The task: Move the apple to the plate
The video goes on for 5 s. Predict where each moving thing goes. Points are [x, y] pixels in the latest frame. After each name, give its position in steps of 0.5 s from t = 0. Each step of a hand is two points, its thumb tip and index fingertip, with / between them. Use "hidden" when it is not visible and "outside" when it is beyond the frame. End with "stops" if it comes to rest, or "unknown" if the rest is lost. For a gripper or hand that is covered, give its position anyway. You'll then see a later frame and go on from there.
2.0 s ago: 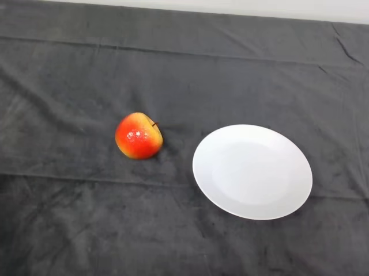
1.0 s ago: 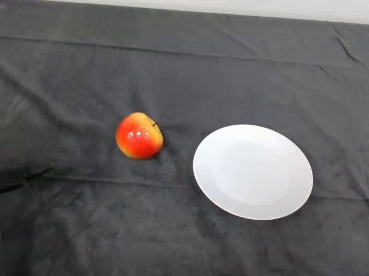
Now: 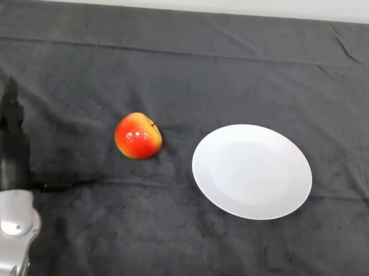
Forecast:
red and yellow apple: [138, 136] [138, 136] [138, 136] [138, 136] [140, 136] [145, 136] [161, 131] [197, 132] [237, 141] [246, 166] [251, 164]
black robot hand: [97, 181]/[12, 78] [129, 177]/[57, 67] [148, 172]/[87, 65] [165, 179]/[116, 75] [171, 159]/[161, 105] [175, 158]/[171, 113] [191, 155]/[188, 108] [223, 159]/[232, 112] [259, 171]/[277, 124] [266, 197]/[285, 153] [270, 204]/[297, 122]

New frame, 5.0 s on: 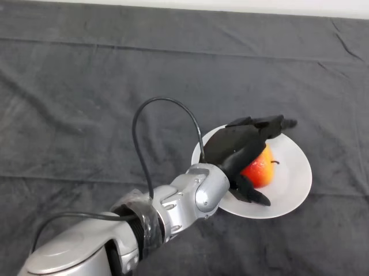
red and yellow apple: [251, 164] [248, 158] [251, 152] [251, 159] [232, 148] [232, 139] [228, 140] [233, 143] [237, 149] [238, 156] [240, 160]
black robot hand: [270, 204]/[297, 122] [265, 207]/[293, 93] [248, 163]/[251, 39] [217, 124]/[188, 0] [160, 120]/[97, 0] [128, 123]/[36, 14] [97, 132]/[0, 38] [76, 152]/[0, 72] [67, 171]/[0, 98] [72, 180]/[0, 106] [67, 181]/[0, 109]

